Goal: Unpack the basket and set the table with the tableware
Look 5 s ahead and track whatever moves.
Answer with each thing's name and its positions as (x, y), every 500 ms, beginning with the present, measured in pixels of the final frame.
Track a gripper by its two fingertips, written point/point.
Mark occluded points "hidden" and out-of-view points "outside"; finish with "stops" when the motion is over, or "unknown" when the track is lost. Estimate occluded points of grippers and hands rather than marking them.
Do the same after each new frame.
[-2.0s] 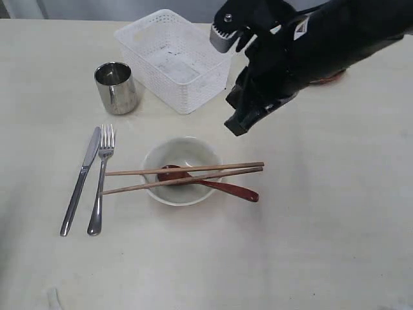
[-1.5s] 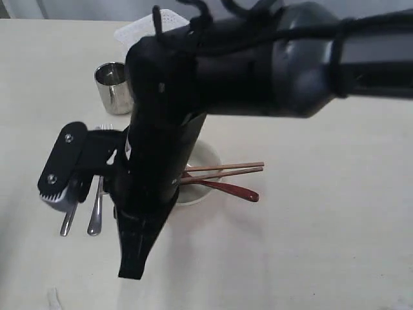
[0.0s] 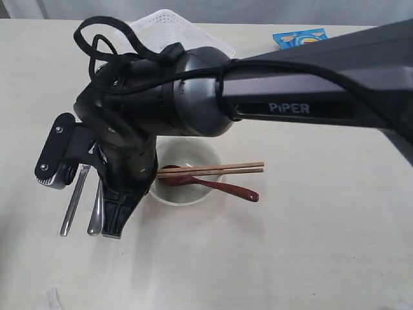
white plastic basket: (176, 61) (176, 61) (176, 61) (176, 61) (182, 55) (188, 50) (337, 1) (406, 56) (404, 59) (372, 52) (317, 56)
blue chip bag: (310, 53) (310, 53) (310, 53) (310, 53) (310, 53) (310, 53) (310, 53) (310, 53) (310, 53) (297, 54) (236, 62)
brown wooden plate: hidden hidden hidden (312, 63) (312, 63) (312, 63) (312, 63) (312, 63) (312, 63) (299, 65) (237, 73)
robot's right gripper: (132, 188)/(132, 188) (155, 94)/(155, 94) (273, 31)/(273, 31) (257, 22)/(257, 21) (216, 24)/(235, 20) (225, 48)/(226, 47) outside outside outside (408, 66)/(409, 66) (339, 63)/(340, 62)

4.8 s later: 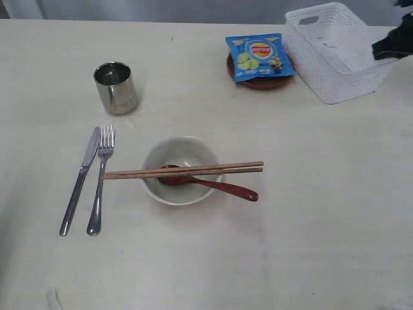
white plastic basket: (339, 53) (283, 60) (288, 65) (292, 84) (291, 95) (290, 94) stops
blue chip bag: (259, 57) (200, 69) (193, 71) (190, 72) stops
brown wooden plate: (261, 68) (203, 81) (196, 83) (193, 85) stops
robot's right gripper: (367, 61)/(367, 61) (313, 64)/(314, 63) (319, 70)/(319, 70) (338, 102)/(339, 102) (323, 117)/(325, 117) (331, 113)/(332, 113) (331, 111)/(332, 111) (328, 109)/(329, 109) (318, 100)/(339, 101) (311, 28)/(312, 28) outside

